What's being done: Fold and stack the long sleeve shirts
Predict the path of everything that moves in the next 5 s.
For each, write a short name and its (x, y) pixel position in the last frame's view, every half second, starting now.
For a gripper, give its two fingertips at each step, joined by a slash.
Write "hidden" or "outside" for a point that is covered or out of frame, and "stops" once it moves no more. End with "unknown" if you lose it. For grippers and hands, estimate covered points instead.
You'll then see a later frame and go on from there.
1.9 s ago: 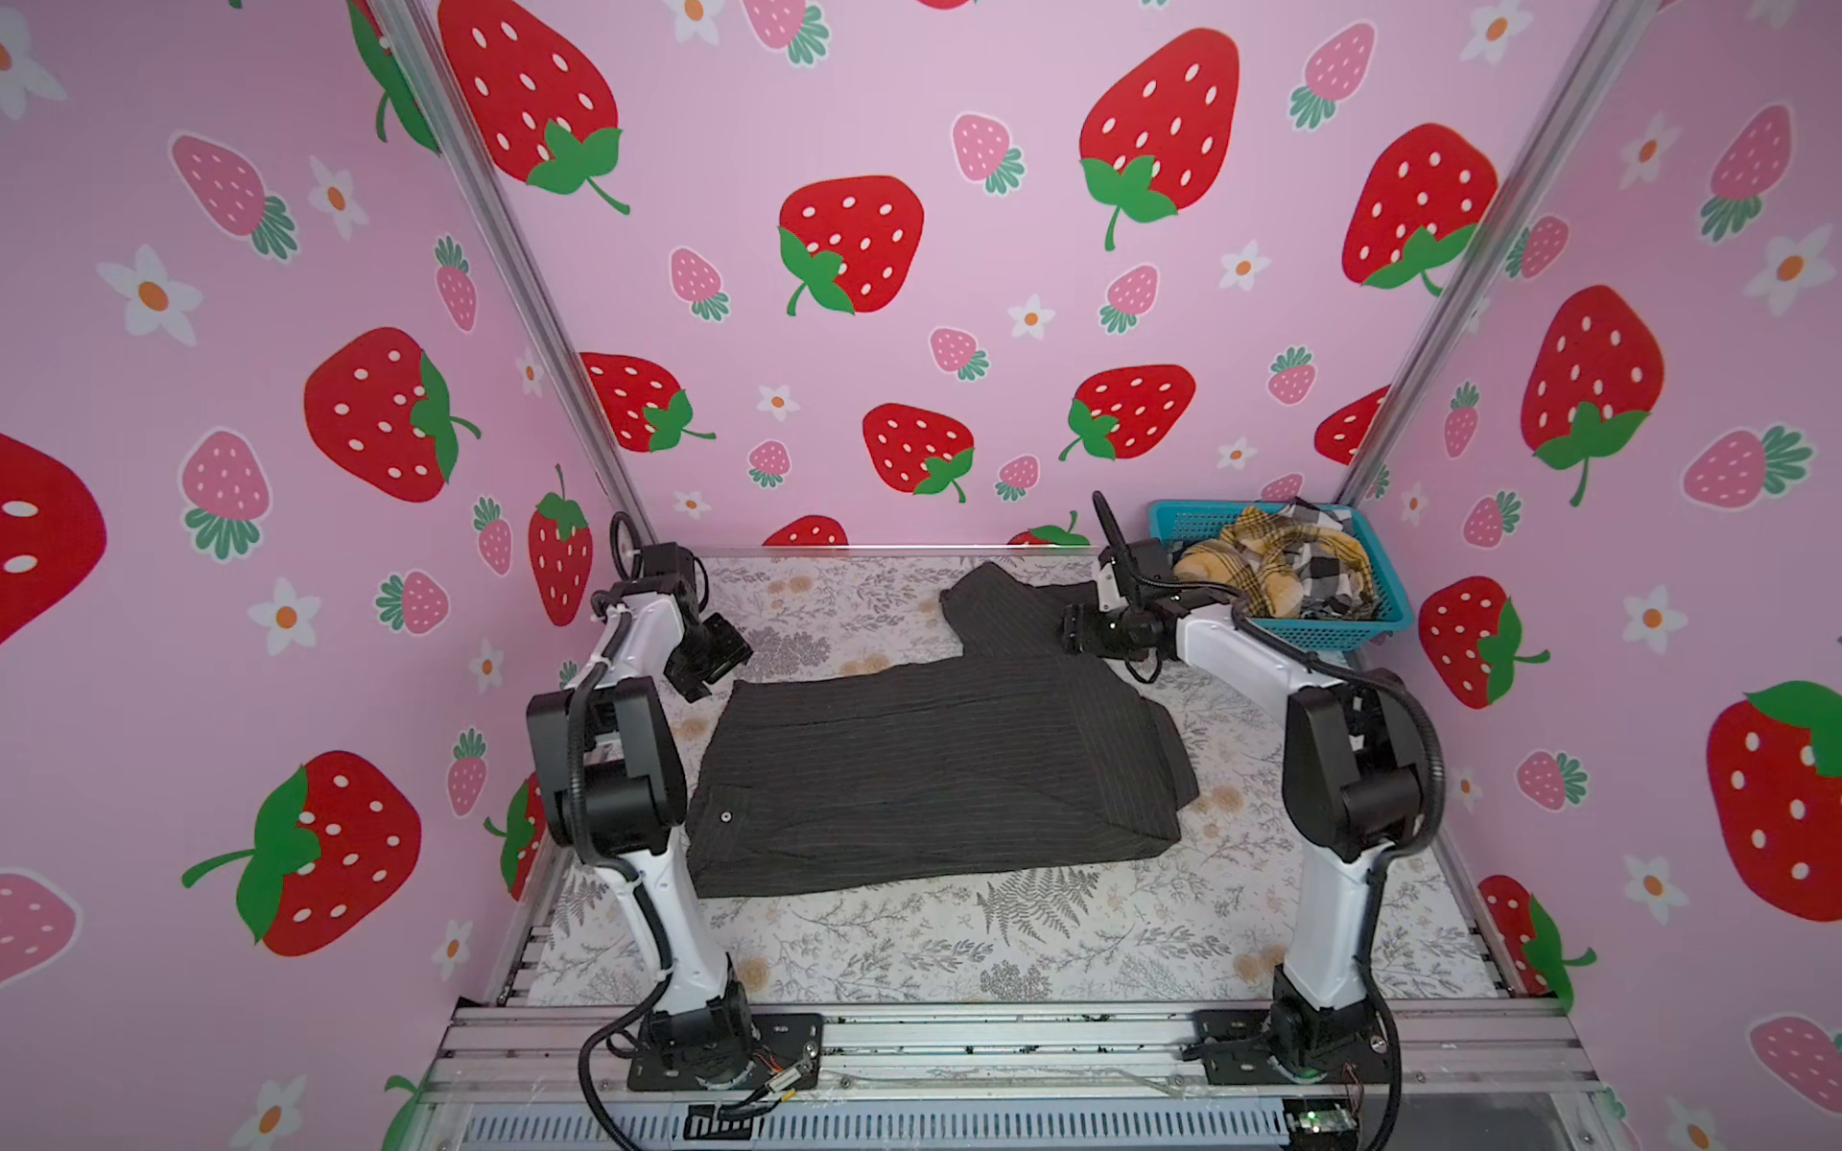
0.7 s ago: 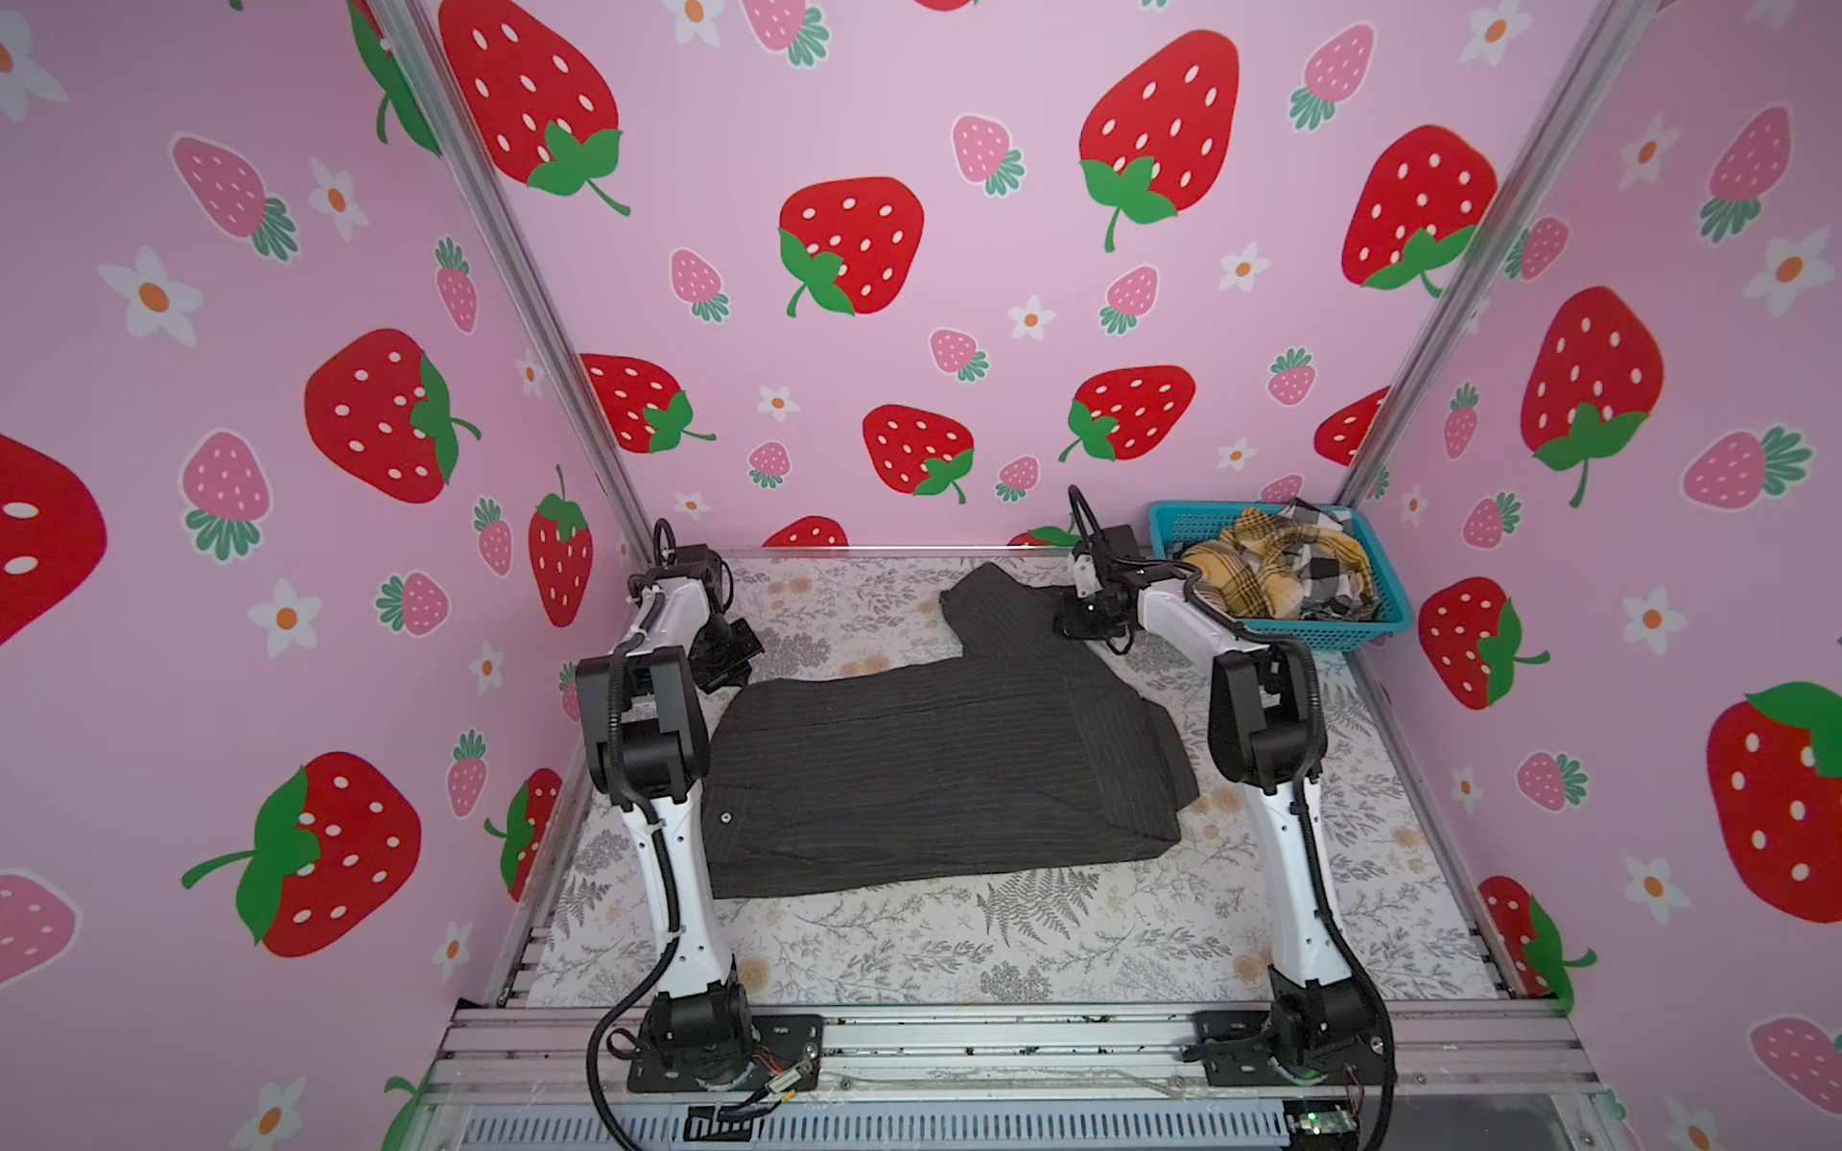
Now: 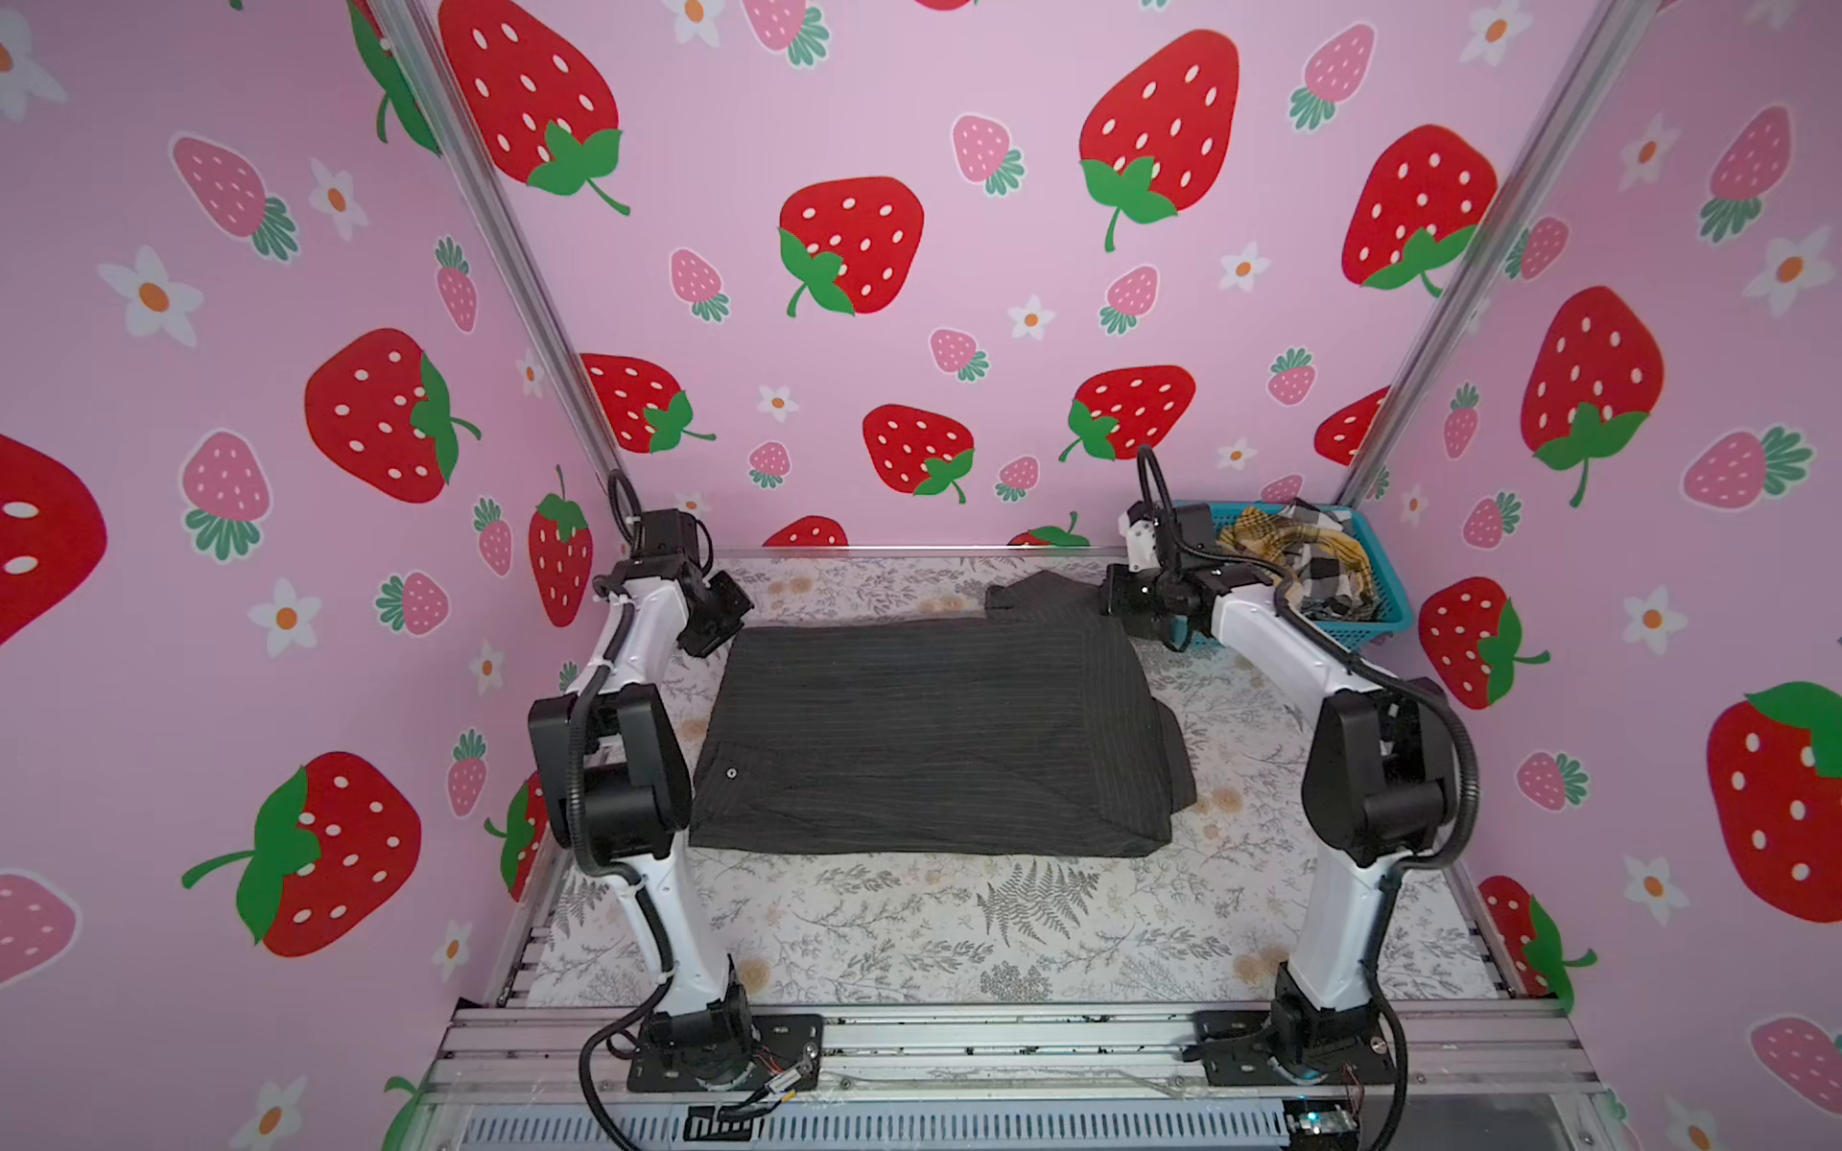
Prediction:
dark grey long sleeve shirt: (947, 731) (947, 757) (947, 760) (947, 760) (947, 760) (947, 760) (947, 760) (944, 763) stops
robot's left gripper: (739, 626)/(740, 625) (724, 718)/(725, 718) (722, 739)/(723, 739) (712, 726)/(735, 702) (774, 727)/(775, 727) (773, 734)/(774, 733) (772, 734)/(773, 733) (770, 736)/(770, 736) (769, 703)/(770, 703) (820, 709)/(843, 686) (938, 699)/(961, 677)
robot's right gripper: (1098, 592)/(1099, 592) (1104, 709)/(1105, 709) (1100, 744)/(1101, 744) (1086, 730)/(1121, 733) (1063, 597)/(1105, 604) (1079, 591)/(1117, 598) (1075, 619)/(1106, 624) (1062, 632)/(1063, 632) (1009, 585)/(1011, 585) (963, 753)/(964, 752) (970, 738)/(972, 738)

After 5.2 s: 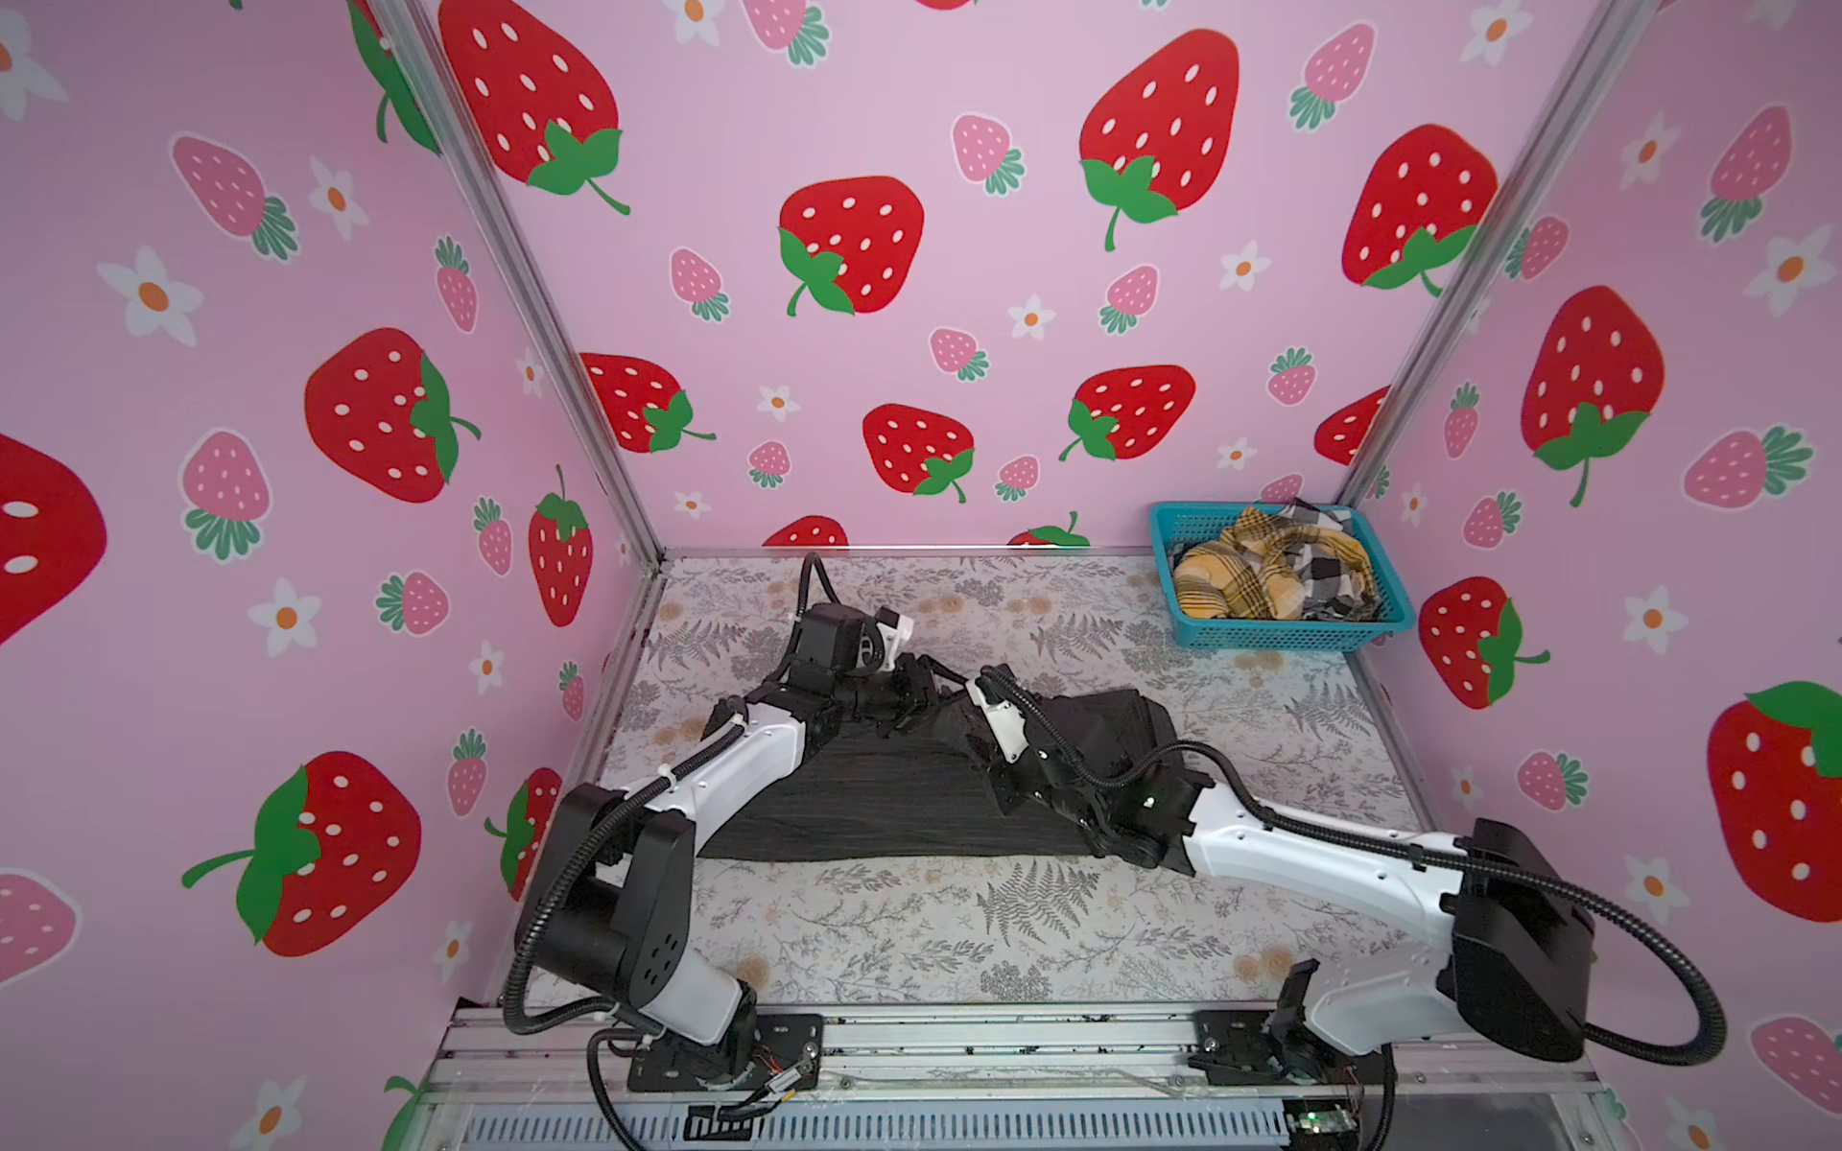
robot's left gripper: (955, 704)/(972, 687) (962, 684)/(963, 683) (866, 599)/(867, 598) (913, 650)/(914, 649) (948, 623)/(948, 623) (952, 627)/(952, 627) (934, 601)/(965, 599) (959, 630)/(987, 643) (987, 642)/(988, 642) (980, 565)/(982, 565) (965, 544)/(966, 544)
robot's right gripper: (970, 738)/(971, 737) (970, 740)/(1005, 719) (1067, 695)/(1117, 695) (983, 714)/(1018, 706) (957, 701)/(972, 695) (972, 660)/(976, 659) (995, 652)/(996, 651) (1004, 671)/(1005, 670) (1000, 678)/(1017, 658) (1128, 725)/(1137, 729) (1098, 750)/(1100, 751)

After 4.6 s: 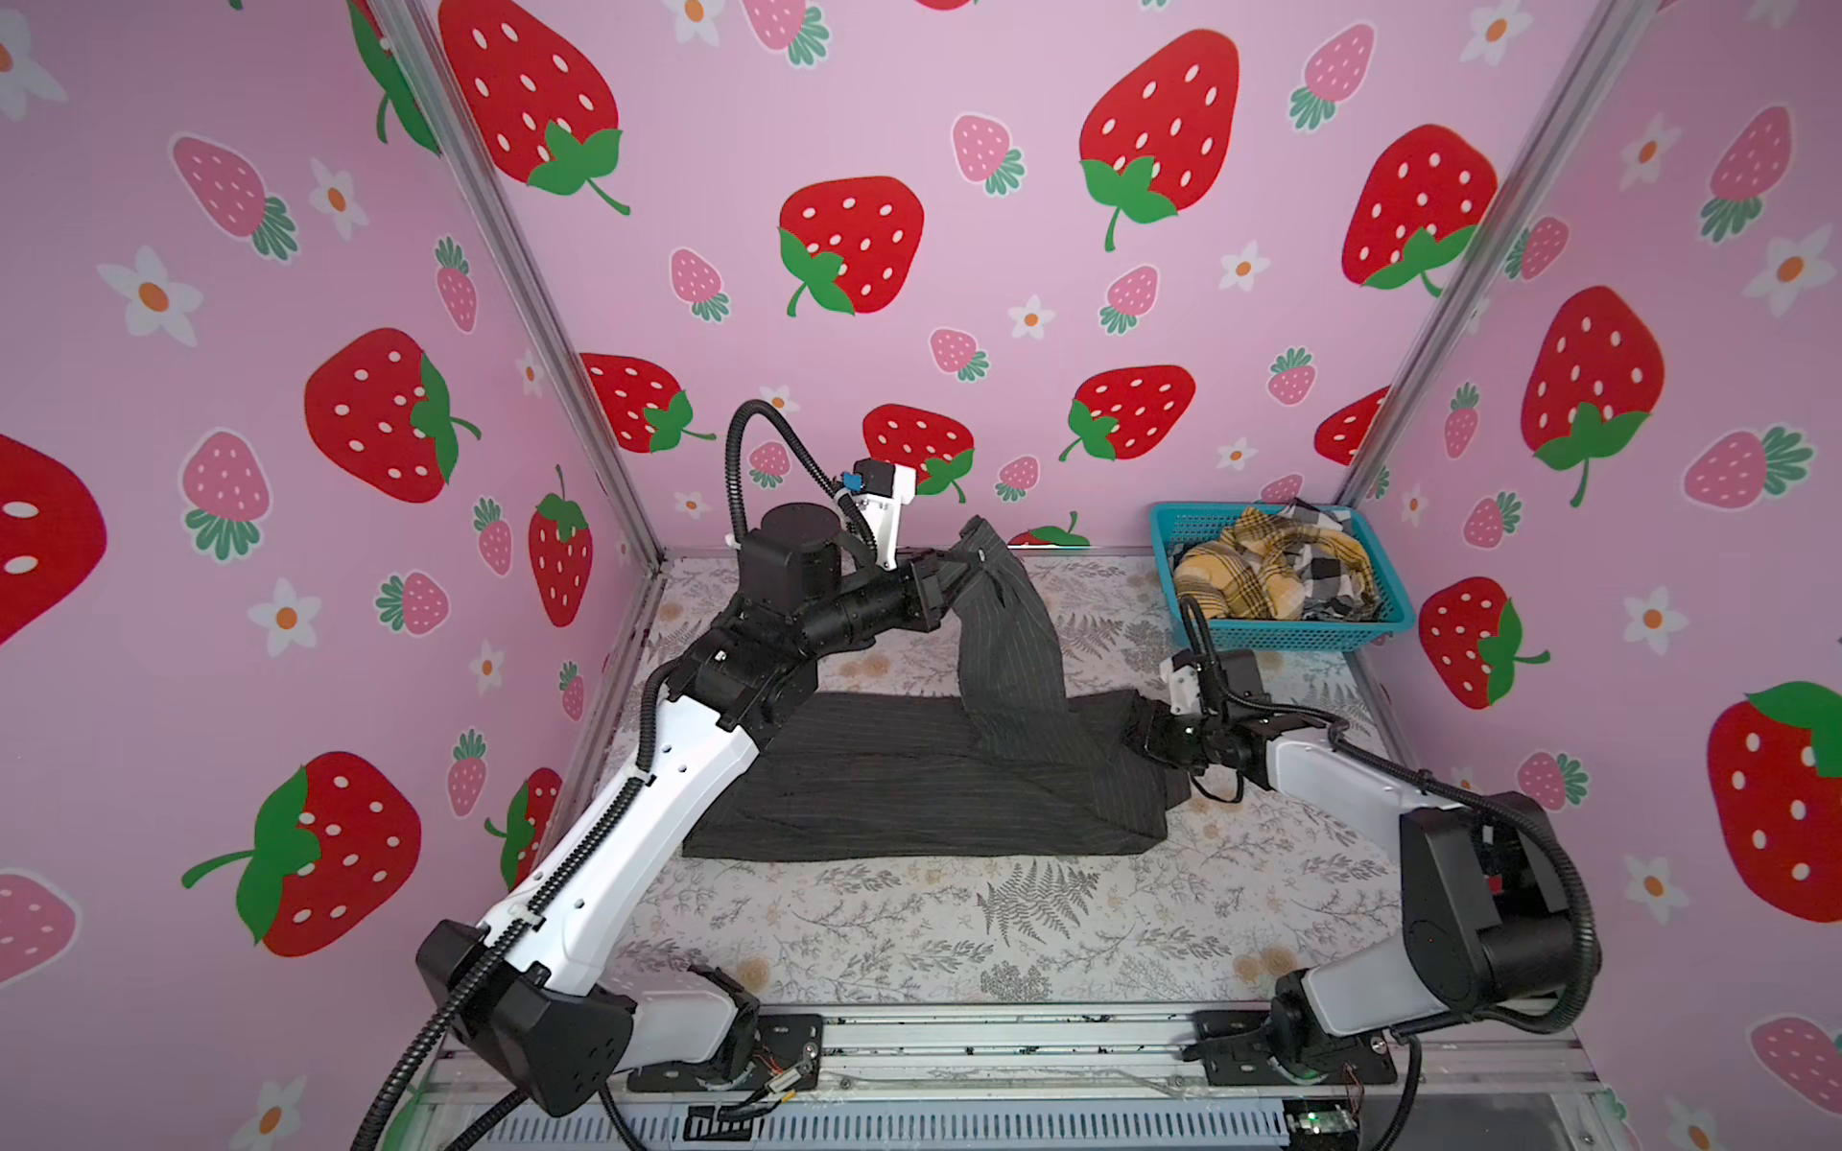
robot's left gripper: (980, 562)/(981, 562) (954, 535)/(955, 535) (831, 546)/(832, 545) (783, 621)/(784, 620) (751, 669)/(752, 668) (738, 657)/(739, 656) (749, 666)/(749, 665) (750, 622)/(751, 621) (748, 643)/(748, 642) (739, 711)/(740, 710) (744, 701)/(745, 700)
robot's right gripper: (1121, 736)/(1124, 738) (1093, 751)/(1098, 753) (1086, 739)/(1100, 744) (1094, 713)/(1095, 713) (1093, 722)/(1094, 722) (1093, 724)/(1094, 724) (1054, 714)/(1095, 709) (975, 748)/(1014, 737) (982, 761)/(1013, 753) (984, 761)/(1010, 754) (1023, 746)/(1061, 747)

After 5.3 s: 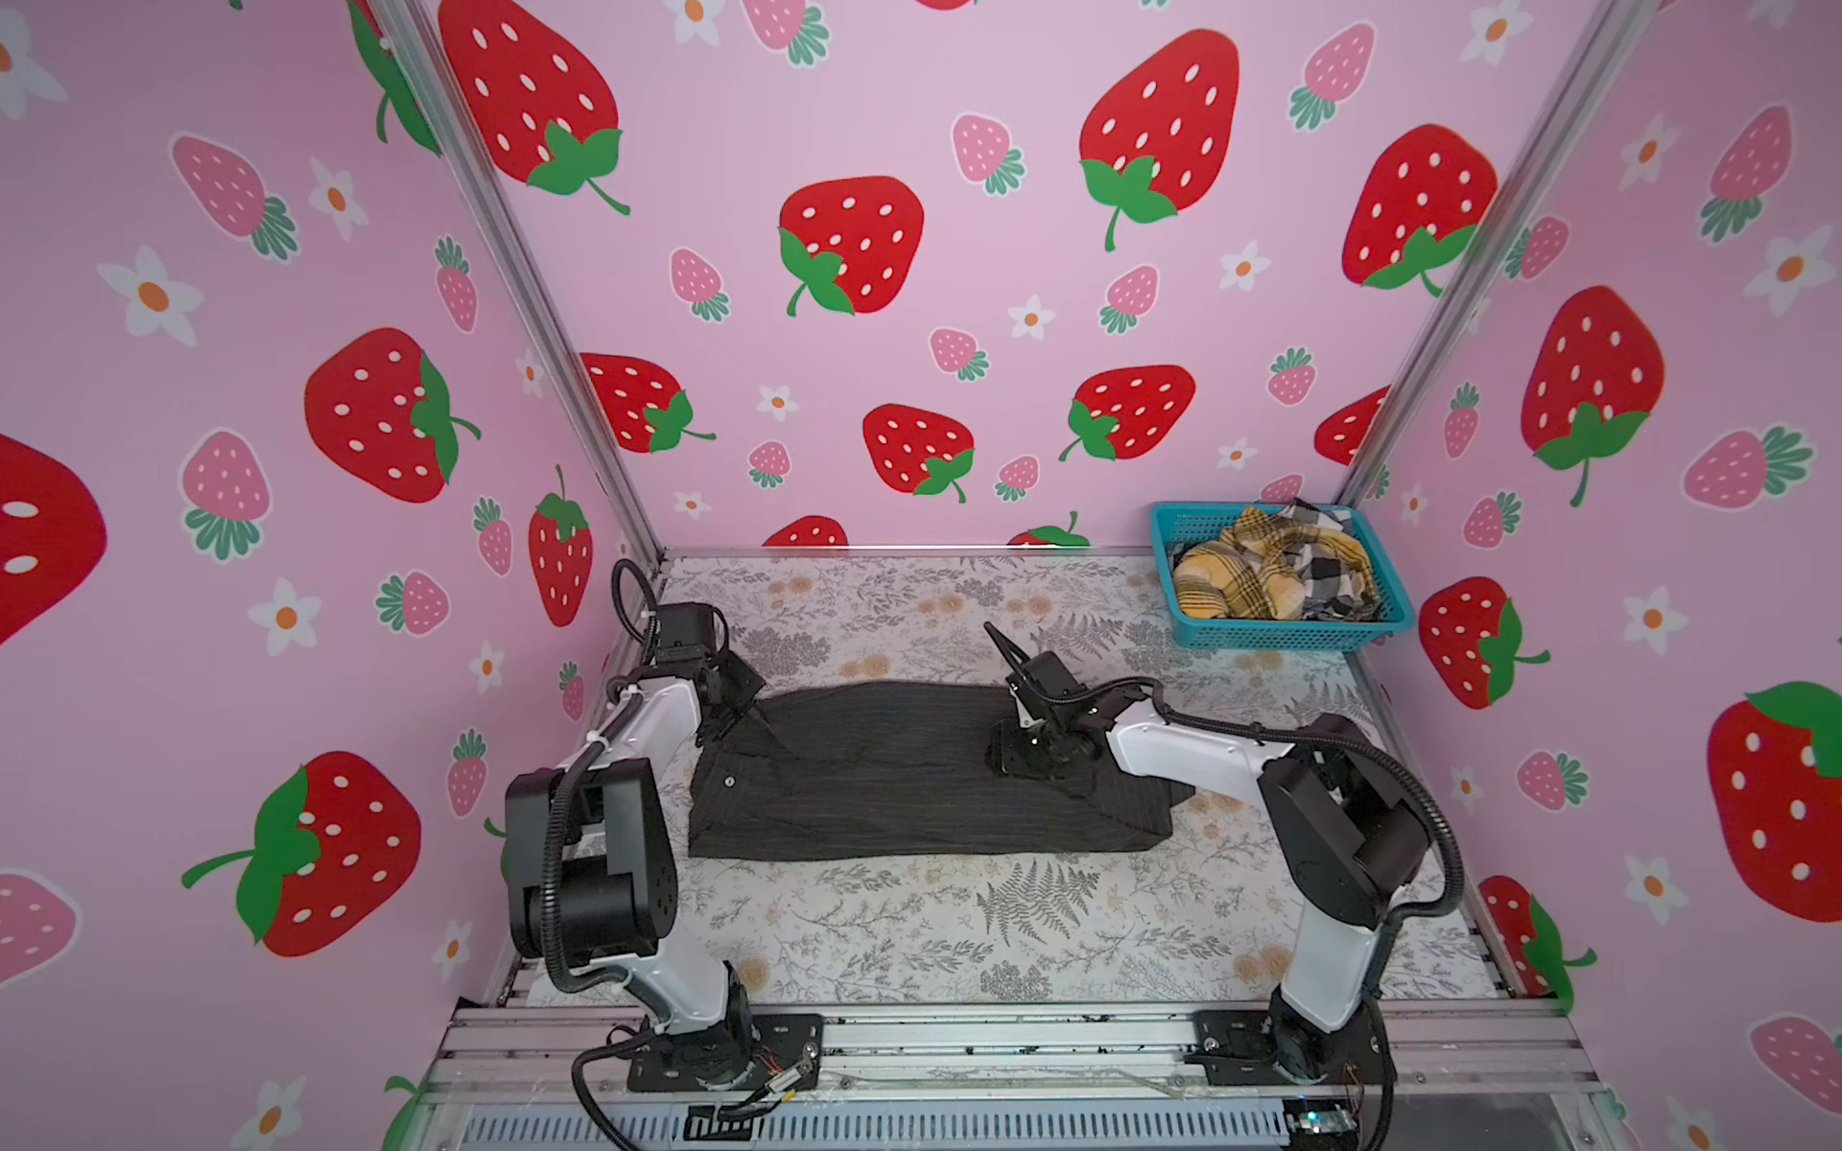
dark grey long sleeve shirt: (927, 771) (930, 771) (932, 765) (944, 786) (944, 786) (944, 786) (941, 753) (960, 726) (992, 722) (988, 722) (1006, 748)
robot's left gripper: (745, 698)/(746, 697) (745, 684)/(746, 684) (727, 665)/(728, 664) (736, 736)/(737, 735) (706, 739)/(736, 706) (772, 714)/(772, 714) (755, 765)/(755, 764) (863, 802)/(877, 795) (890, 746)/(903, 742) (894, 812)/(894, 812) (969, 878)/(975, 877)
robot's right gripper: (988, 758)/(1019, 760) (997, 762)/(999, 762) (1008, 750)/(1009, 750) (1018, 786)/(1026, 786) (1019, 760)/(1058, 757) (1061, 726)/(1087, 727) (1073, 740)/(1091, 740) (1009, 626)/(1039, 624) (1046, 744)/(1073, 744) (1033, 709)/(1052, 710) (1071, 732)/(1102, 732)

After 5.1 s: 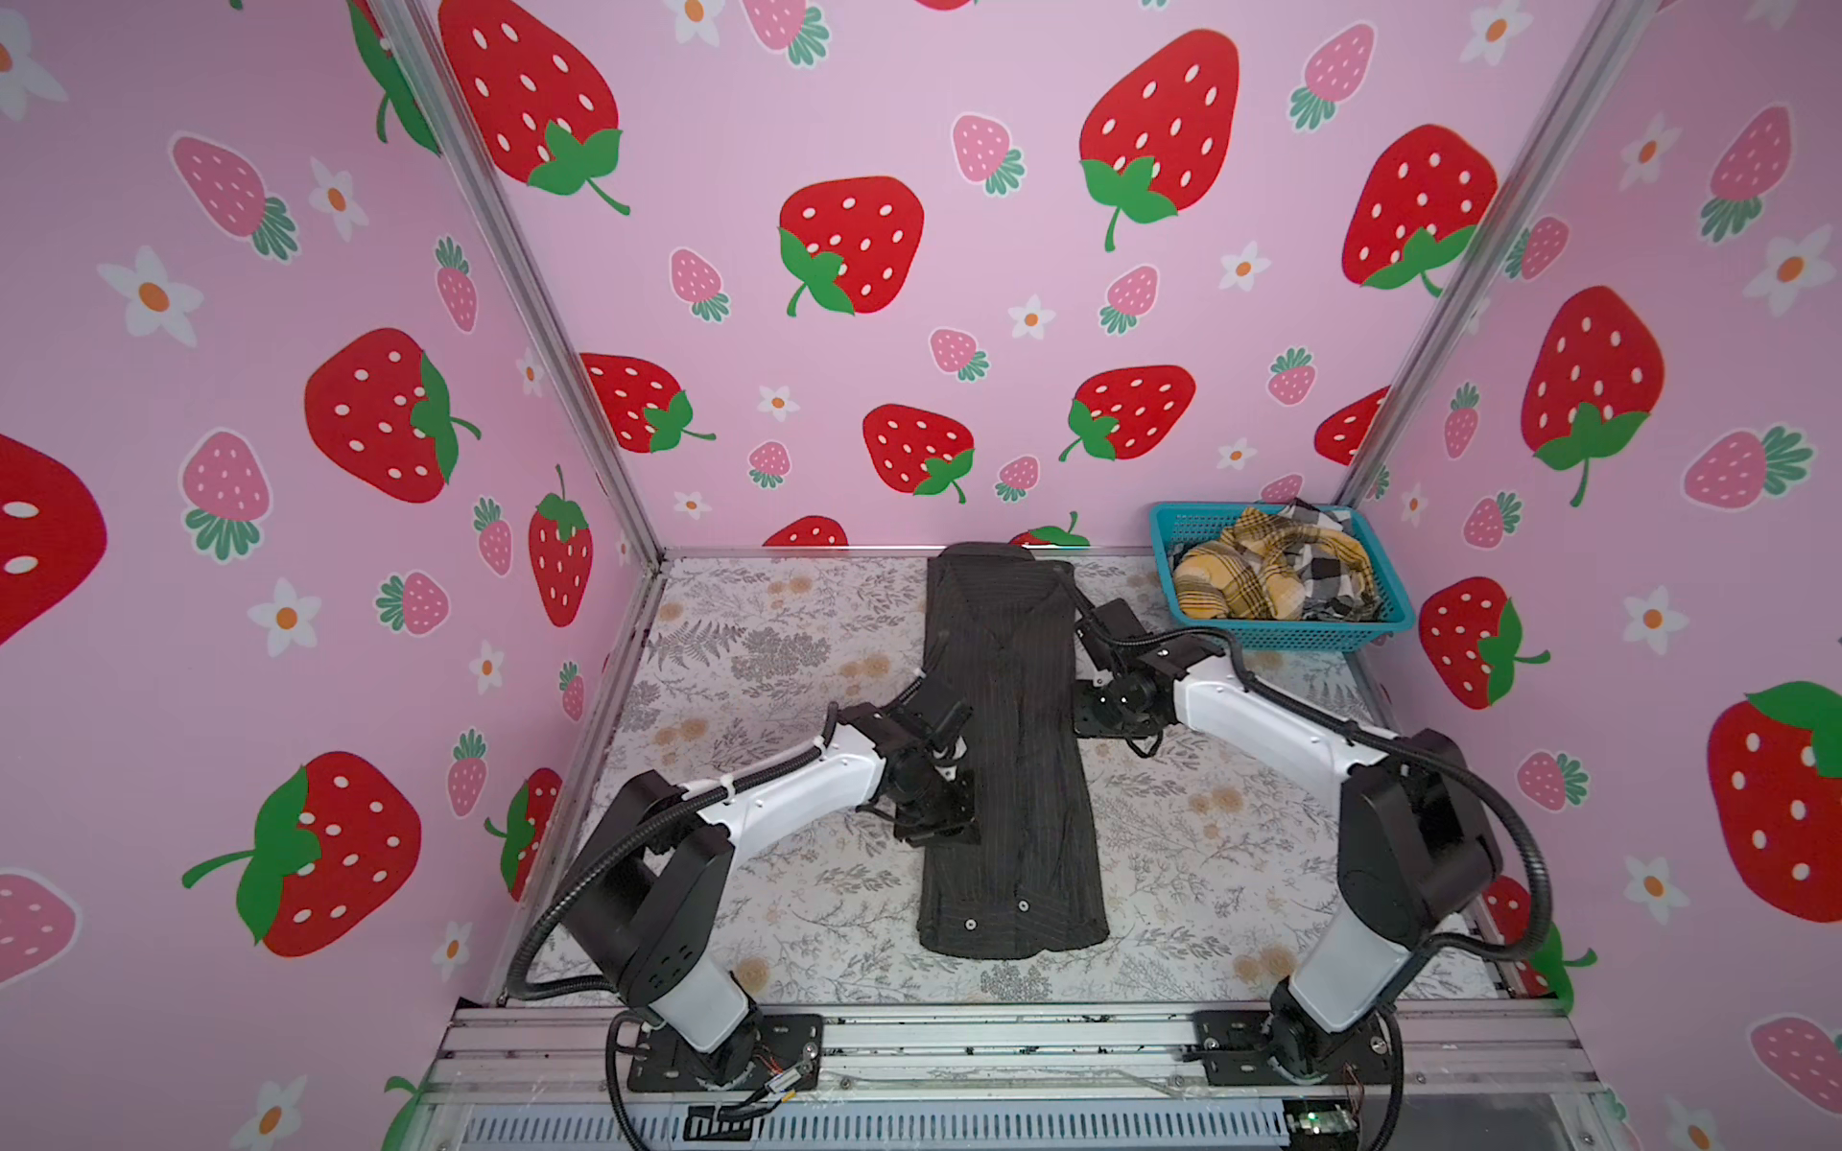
robot's left gripper: (971, 843)/(979, 841) (956, 801)/(956, 801) (954, 811)/(968, 804) (949, 809)/(964, 801) (941, 795)/(956, 787) (935, 803)/(950, 796) (914, 838)/(945, 824) (921, 895)/(949, 876) (937, 915)/(951, 904) stops
robot's right gripper: (1072, 723)/(1105, 724) (1007, 771)/(1034, 771) (1020, 768)/(1021, 768) (1021, 763)/(1037, 763) (1026, 754)/(1031, 754) (1039, 751)/(1040, 751) (1043, 765)/(1054, 765) (1074, 838)/(1122, 838) (1084, 888)/(1117, 893) (1098, 910)/(1110, 912) (1109, 908)/(1111, 908)

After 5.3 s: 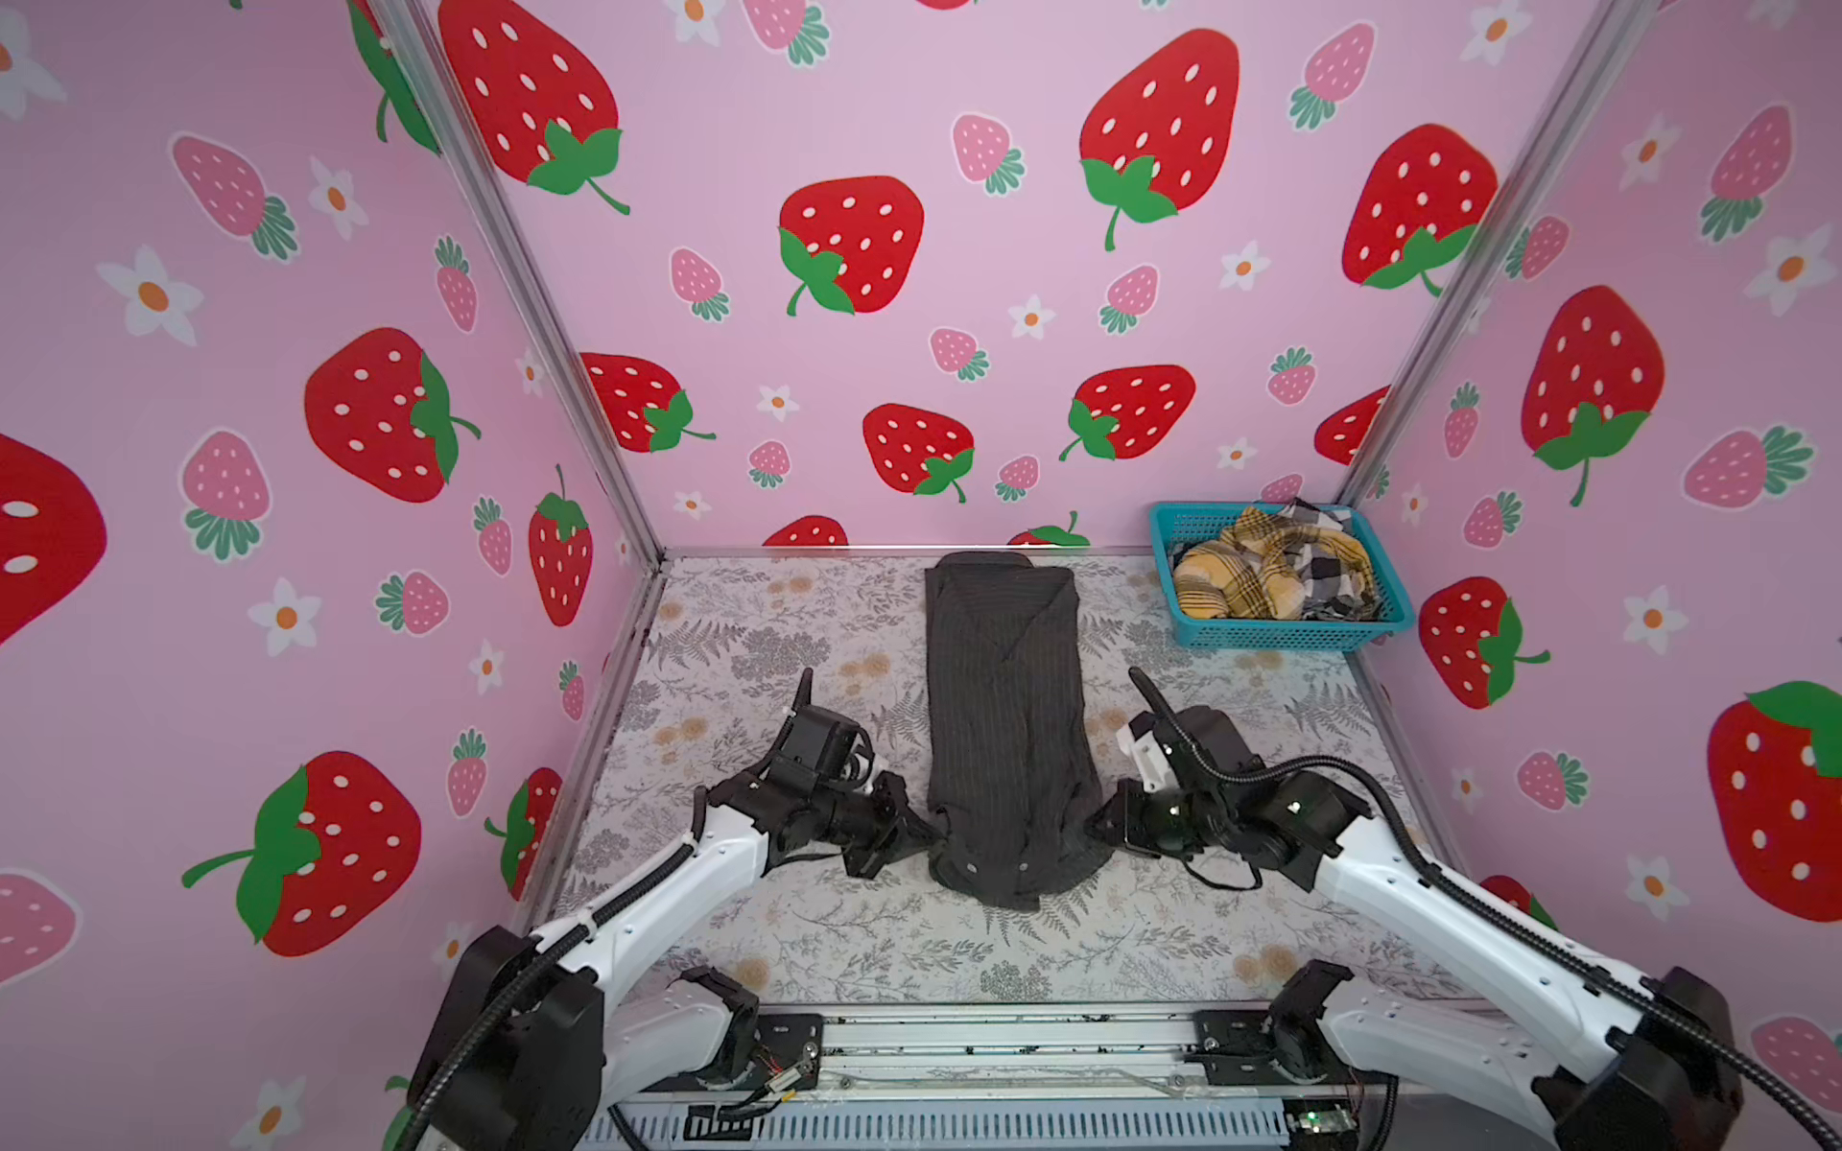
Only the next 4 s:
dark grey long sleeve shirt: (1010, 734) (1007, 668) (1007, 653) (1007, 653) (1007, 653) (1006, 657) (1001, 682) (993, 734) (993, 734)
robot's left gripper: (940, 840)/(940, 839) (947, 675)/(948, 674) (923, 647)/(943, 621) (953, 682)/(964, 673) (941, 699)/(963, 681) (964, 715)/(968, 712) (941, 800)/(943, 799) (931, 801)/(932, 800) (933, 748)/(934, 747)
robot's right gripper: (1088, 827)/(1090, 828) (1068, 686)/(1069, 686) (1063, 640)/(1089, 655) (1035, 672)/(1046, 673) (1038, 673)/(1045, 674) (1006, 688)/(1014, 688) (1005, 747)/(1017, 747) (1051, 778)/(1071, 779) (1051, 730)/(1053, 730)

